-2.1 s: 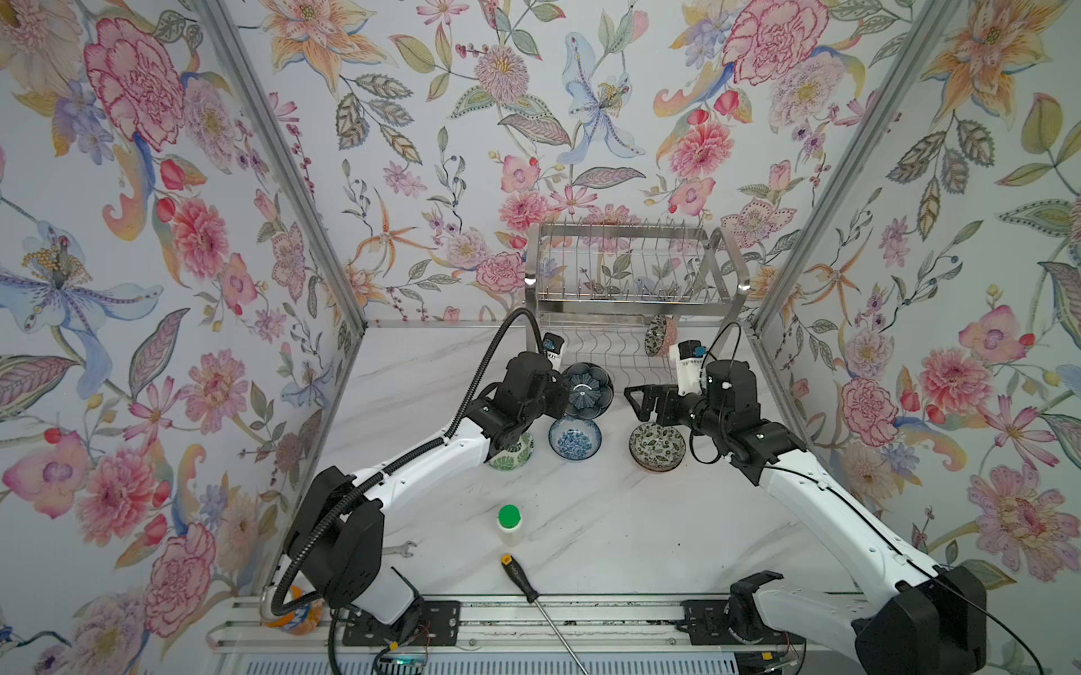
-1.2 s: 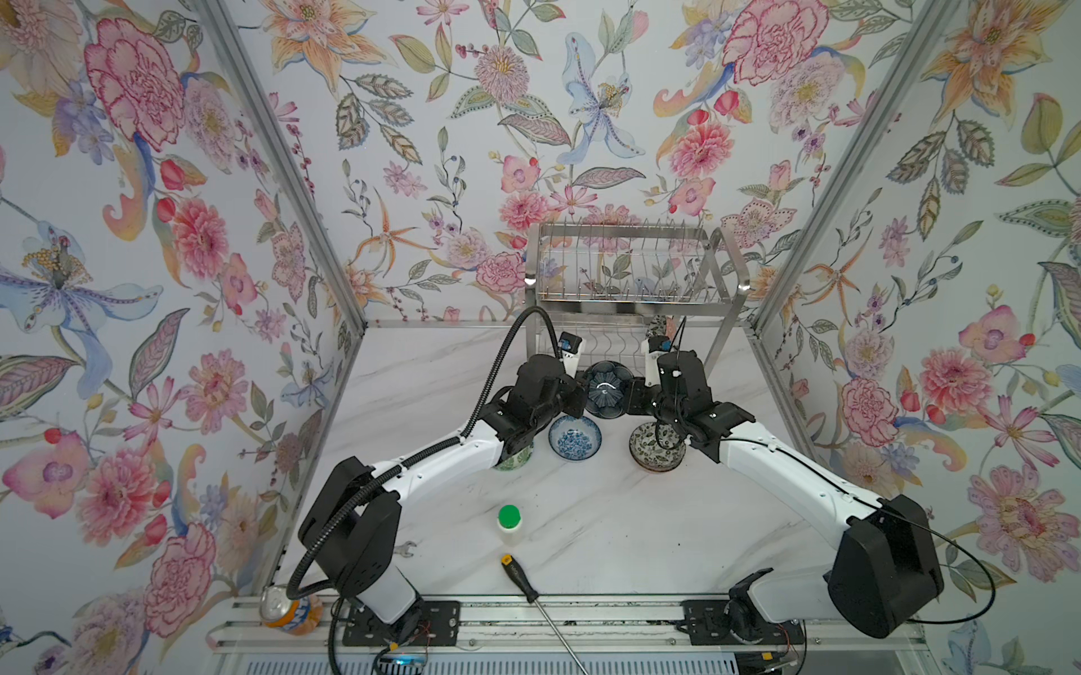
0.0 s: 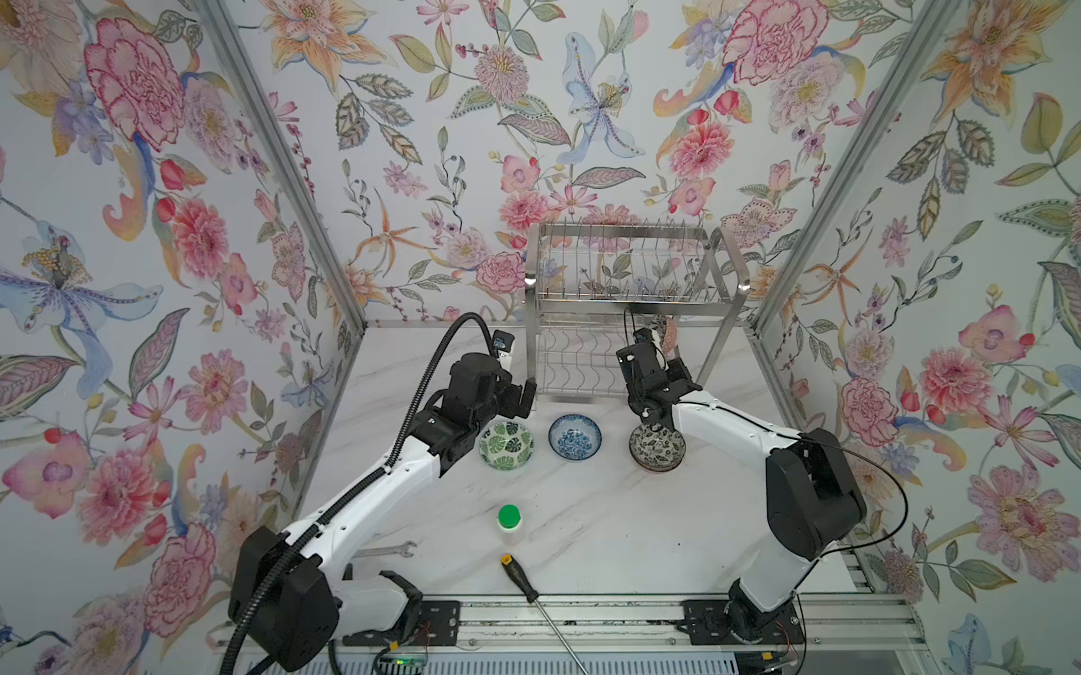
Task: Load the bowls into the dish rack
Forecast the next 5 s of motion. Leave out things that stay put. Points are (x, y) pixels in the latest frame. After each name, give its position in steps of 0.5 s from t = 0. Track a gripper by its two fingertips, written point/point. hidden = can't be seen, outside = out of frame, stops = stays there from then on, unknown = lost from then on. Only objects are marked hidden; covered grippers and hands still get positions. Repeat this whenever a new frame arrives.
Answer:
robot's left gripper: (488, 366)/(532, 381) (484, 372)/(528, 386) (482, 372)/(526, 386) (482, 372)/(526, 386) (485, 373)/(528, 387) (490, 374)/(533, 389) (508, 380)/(550, 398) (566, 399)/(602, 423) (615, 410)/(649, 434) (627, 422)/(654, 443) (634, 425)/(652, 440)
robot's right gripper: (677, 368)/(680, 367) (678, 362)/(681, 360) (680, 351)/(682, 350) (677, 355)/(680, 353) (673, 359)/(683, 354) (660, 354)/(690, 338) (631, 374)/(671, 350) (698, 384)/(751, 376) (700, 392)/(751, 388) stops

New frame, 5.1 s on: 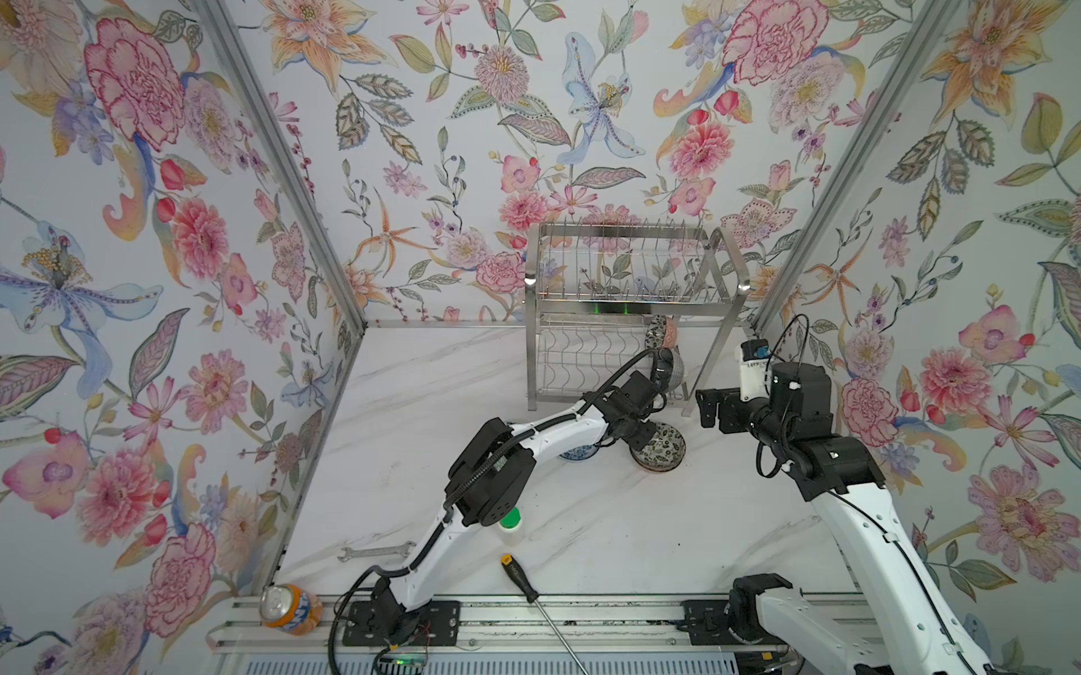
black-and-white floral bowl with pink outside: (657, 445) (660, 442) (659, 442) (657, 441) (655, 440) (653, 439) (649, 437) (647, 434) (636, 414) (624, 394) (601, 376)
robot's left gripper: (636, 425)/(651, 437) (641, 425)/(645, 428) (634, 423)/(642, 430) (635, 423)/(639, 427) (637, 420)/(639, 422) (636, 418)/(638, 420) (630, 419)/(632, 420) (629, 416)/(631, 417) (626, 407)/(628, 409) (609, 373)/(611, 375) (570, 361)/(573, 362)
robot's right gripper: (698, 393)/(747, 389) (698, 394)/(747, 389) (697, 394)/(746, 389) (697, 395)/(746, 390) (697, 395)/(746, 390) (697, 395)/(746, 390) (695, 395)/(744, 390) (695, 395)/(744, 390) (695, 395)/(744, 390) (682, 391)/(727, 387) (620, 387)/(658, 384)

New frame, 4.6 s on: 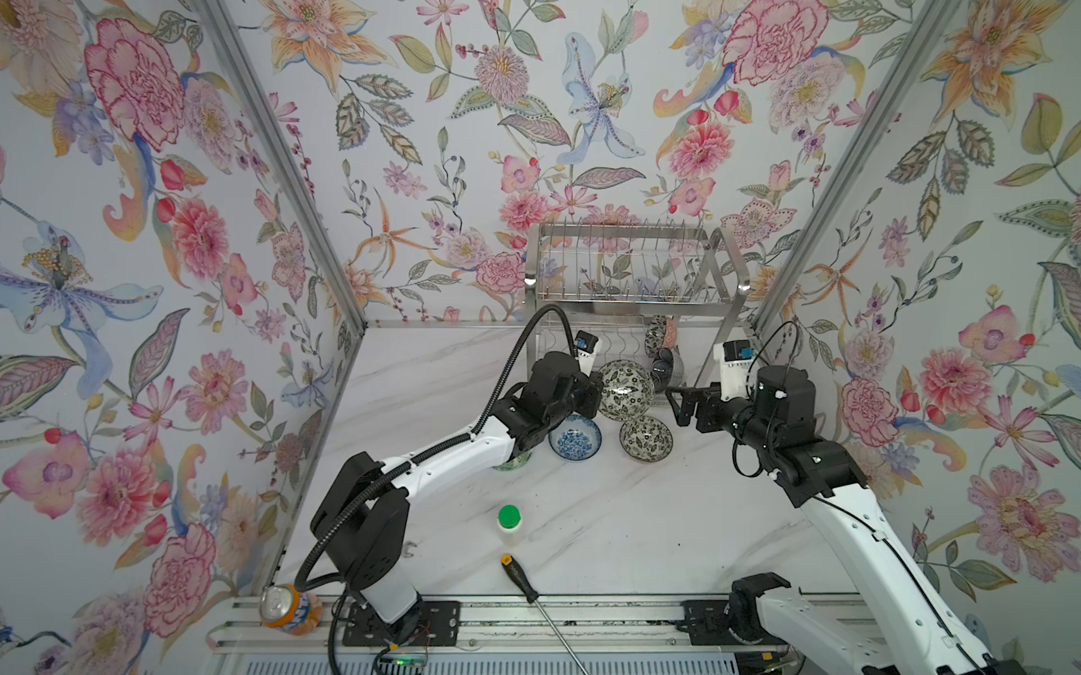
black-and-white floral bowl with pink outside: (622, 390) (596, 373) (595, 373) (606, 373) (619, 373) (630, 373) hidden hidden hidden hidden hidden
robot's left gripper: (598, 374)/(601, 376) (569, 362)/(572, 363) (568, 361)/(571, 362) (577, 361)/(579, 362) (515, 344)/(560, 356) (476, 351)/(523, 362) (462, 355)/(508, 365) stops
robot's right gripper: (667, 390)/(710, 386) (615, 383)/(652, 381) (611, 370)/(630, 370) (616, 370)/(618, 370) (636, 371)/(641, 372) (654, 370)/(659, 370) (646, 346)/(650, 346) (641, 332)/(645, 332) (639, 325)/(642, 325) stops

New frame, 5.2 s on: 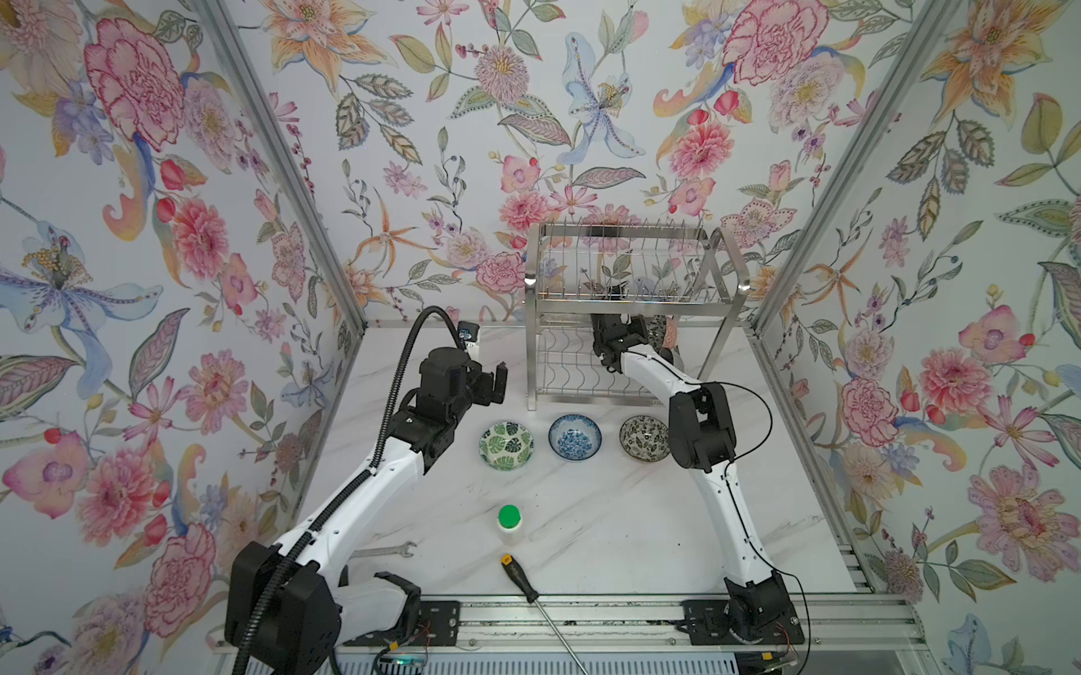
robot's left gripper: (457, 357)/(503, 366) (456, 356)/(502, 365) (456, 358)/(502, 367) (455, 359)/(501, 368) (455, 359)/(500, 368) (459, 360)/(504, 369) (458, 363)/(503, 372) (457, 376)/(501, 384) (450, 428)/(493, 433) (463, 446)/(503, 449) (472, 448)/(498, 450)
robot's right gripper: (639, 322)/(642, 321) (637, 322)/(640, 322) (632, 323)/(638, 322) (626, 321)/(635, 320) (617, 327)/(650, 318) (612, 339)/(648, 325) (606, 359)/(644, 340) (617, 382)/(658, 363) (659, 394)/(704, 385) stops

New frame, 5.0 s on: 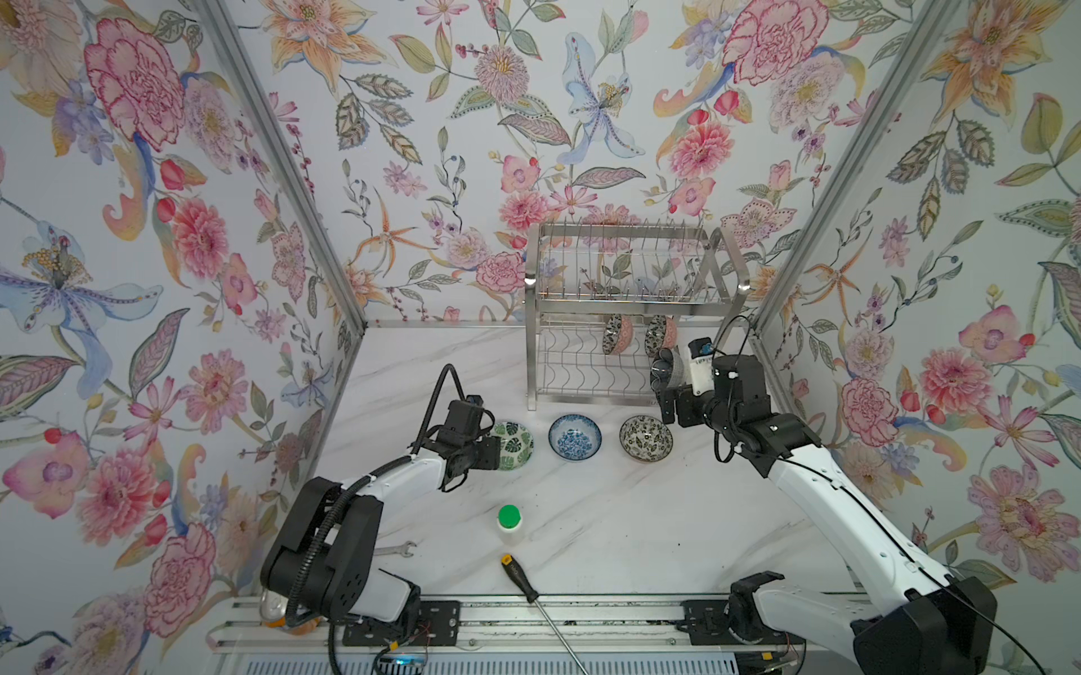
green leaf-patterned bowl: (505, 445) (509, 445) (504, 439) (522, 412) (568, 397) (592, 381) (598, 383) (605, 381) (622, 380) (637, 376) hidden
robot's left gripper: (471, 449)/(498, 450) (482, 447)/(489, 448) (473, 439)/(476, 439) (476, 388)/(479, 388) (549, 378)/(551, 379) (572, 367)/(575, 368) (578, 367)/(581, 368) (569, 356)/(591, 368) (470, 334)/(517, 343) (465, 346)/(512, 355) (465, 349)/(511, 358)
robot's right gripper: (658, 394)/(703, 386) (658, 394)/(703, 385) (658, 394)/(703, 385) (646, 392)/(689, 382) (610, 396)/(647, 379) (603, 385)/(633, 378) (608, 383)/(615, 382) (614, 381)/(617, 381) (639, 379)/(643, 379) (662, 371)/(666, 371) (658, 362)/(661, 362)

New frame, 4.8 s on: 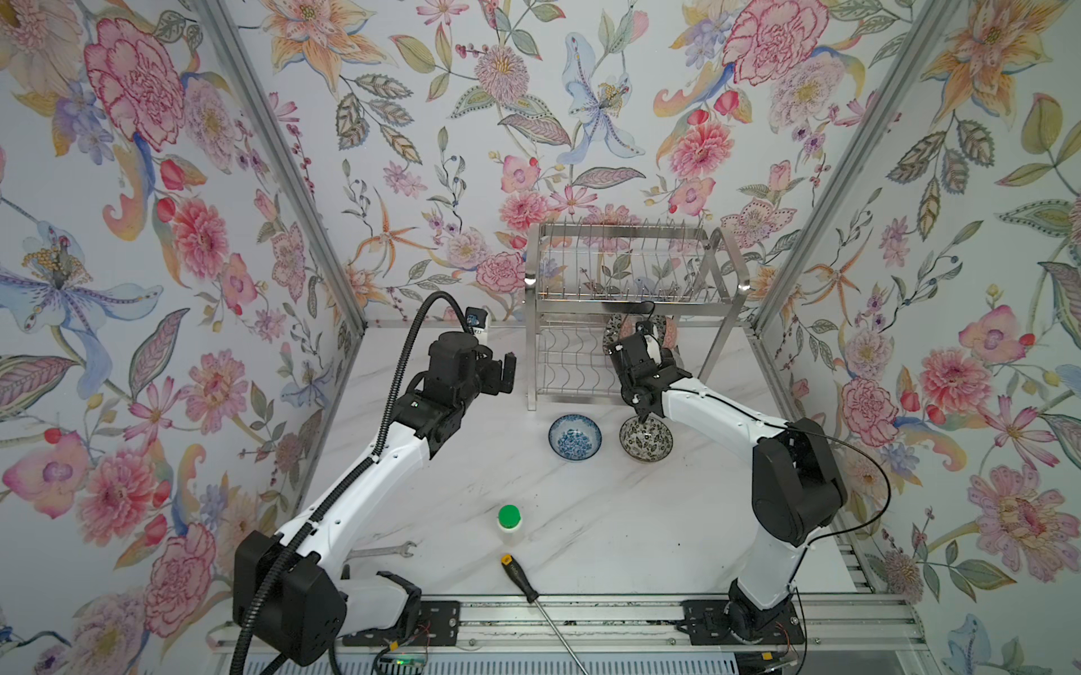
robot's right gripper: (661, 367)/(664, 367) (654, 360)/(657, 359) (649, 359)/(652, 359) (649, 358)/(651, 358) (648, 356)/(650, 355) (646, 357)/(649, 356) (642, 356)/(650, 355) (639, 354)/(647, 353) (628, 355)/(641, 352) (619, 357)/(641, 351) (609, 363)/(647, 350)

